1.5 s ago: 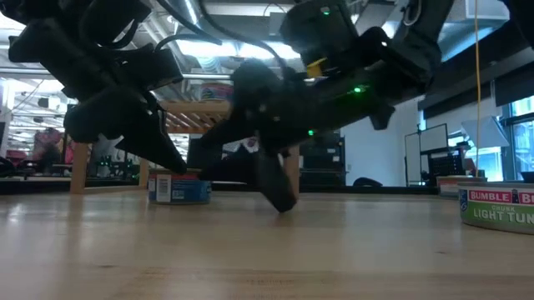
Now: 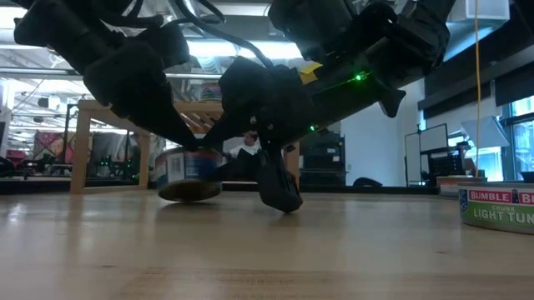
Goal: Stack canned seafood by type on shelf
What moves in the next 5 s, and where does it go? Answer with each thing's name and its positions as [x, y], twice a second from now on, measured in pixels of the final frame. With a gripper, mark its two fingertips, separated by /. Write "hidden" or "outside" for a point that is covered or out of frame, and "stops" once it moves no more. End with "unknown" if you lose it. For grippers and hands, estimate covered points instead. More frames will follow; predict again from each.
blue seafood can: [189, 174] [189, 174] [189, 174] [189, 173] [192, 172] [195, 171] [195, 171] [194, 171] [196, 171] [193, 165] [179, 138]
robot's left gripper: [197, 146]/[197, 146] [197, 146]/[197, 146] [197, 146]/[197, 146] [198, 145]/[198, 145] [202, 141]/[202, 141] [204, 139]/[204, 139] [204, 139]/[204, 139] [204, 138]/[204, 138] [205, 138]/[205, 138] [203, 138]/[204, 136] [193, 61]/[193, 50]
robot's right gripper: [212, 190]/[206, 156] [213, 191]/[207, 156] [214, 191]/[208, 156] [215, 190]/[209, 154] [214, 187]/[209, 152] [217, 183]/[213, 148] [217, 182]/[215, 149] [213, 185]/[211, 153] [212, 187]/[209, 154] [211, 184]/[209, 156] [190, 143]/[189, 116]

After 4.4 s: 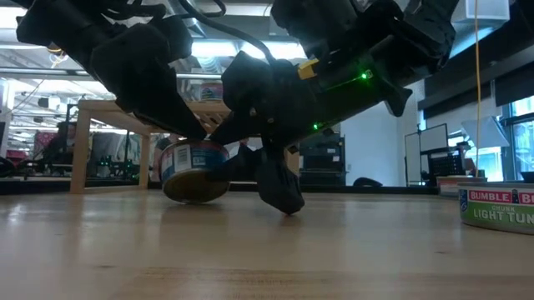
blue seafood can: [196, 171] [182, 144] [167, 81] [190, 61] [200, 74] [204, 83] [206, 85] [219, 87] [223, 90] stops
robot's left gripper: [204, 139]/[204, 137] [196, 81]/[197, 72] [178, 1]/outside [178, 1]/outside [197, 51]/[200, 46] [200, 64]/[205, 61] [197, 70]/[202, 67] [198, 83]/[203, 81] [196, 91]/[202, 91] [194, 76]/[200, 75] [216, 39]/[218, 33]
robot's right gripper: [212, 184]/[210, 157] [194, 158]/[193, 131] [174, 83]/[174, 55] [197, 55]/[200, 34] [205, 78]/[207, 59] [206, 86]/[207, 66] [207, 87]/[207, 67] [206, 91]/[207, 62] [207, 90]/[208, 61] [227, 42]/[231, 14] [286, 17]/outside

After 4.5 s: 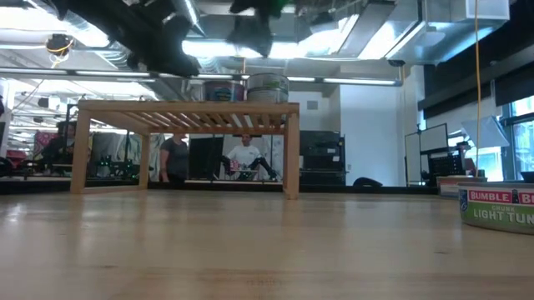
green Bumble Bee tuna can: [521, 208] [521, 208] [521, 208] [521, 208] [521, 208] [515, 208] [485, 206] [459, 204] [451, 202] [438, 201] [435, 201]
robot's left gripper: [194, 76]/[200, 75] [216, 39]/[218, 33] outside outside [418, 61]/[423, 54] [414, 85]/[419, 80] [414, 86]/[418, 81] [414, 86]/[418, 82] [404, 108]/[406, 108] [393, 120]/[399, 121] [394, 139]/[393, 157]
robot's right gripper: [227, 42]/[231, 14] [286, 17]/outside [446, 21]/[398, 33] outside/[516, 65] outside outside outside [519, 201]/[514, 198] [487, 195]/[486, 194] [468, 189]/[467, 189] [463, 188]/[463, 188]

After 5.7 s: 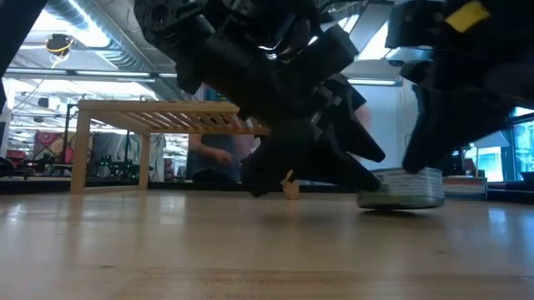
green Bumble Bee tuna can: [400, 188] [386, 180] [377, 179] [372, 179] [366, 176] [360, 172] [360, 172] [345, 102] [316, 45] [280, 33] [269, 53]
robot's left gripper: [382, 158]/[376, 185] [375, 159]/[369, 188] [371, 157]/[368, 186] [368, 161]/[364, 190] [365, 159]/[362, 188] [365, 164]/[363, 180] [365, 164]/[363, 180] [362, 124]/[363, 135] [320, 20]/[324, 30] [286, 23]/[289, 33] [272, 54]/[273, 65]
robot's right gripper: [407, 169]/[407, 169] [380, 151]/[380, 151] [372, 149]/[372, 149] [363, 148]/[363, 148] [355, 141]/[355, 141] [355, 131]/[355, 131] [358, 135]/[356, 132] [390, 101]/[385, 98] [400, 53]/[397, 52] [380, 39]/[382, 35] [371, 28]/[374, 23]

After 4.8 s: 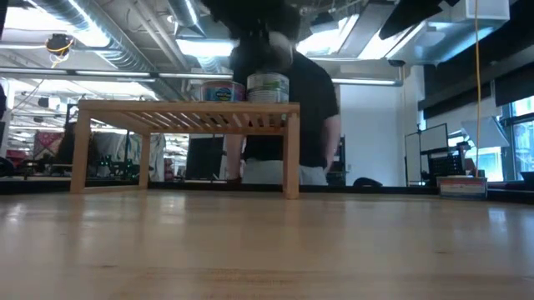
green Bumble Bee tuna can: [270, 52] [267, 55] [267, 58] [267, 60] [266, 62] [267, 65] stops
robot's left gripper: [276, 47]/[277, 58] [272, 54]/[273, 65] [272, 57]/[272, 67] [271, 58]/[272, 69] [270, 56]/[273, 71] [271, 54]/[273, 71] [274, 47]/[275, 65] [275, 37]/[276, 56] [275, 23]/[278, 43] [274, 28]/[278, 46] [280, 35]/[286, 48]
robot's right gripper: [380, 39]/[382, 35] [342, 39]/[347, 34] [300, 49]/[303, 46] [285, 43]/[288, 44] [274, 49]/[277, 50] [275, 55]/[279, 54] [279, 57]/[284, 55] [292, 52]/[297, 50] [352, 64]/[351, 60] [393, 81]/[390, 75] [417, 104]/[420, 98]

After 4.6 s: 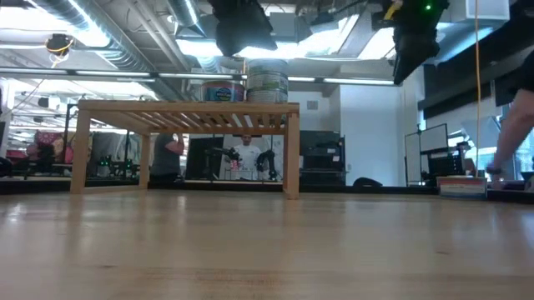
robot's left gripper: [273, 31]/[277, 48] [283, 36]/[289, 47] stops
robot's right gripper: [397, 83]/[395, 77] [426, 114]/[427, 108] [447, 158]/[445, 149] [454, 167]/[458, 157] [436, 177]/[442, 168] [442, 184]/[447, 174] [441, 185]/[446, 175] [441, 185]/[447, 175] [438, 185]/[443, 175] [441, 185]/[446, 175] [446, 192]/[451, 181]

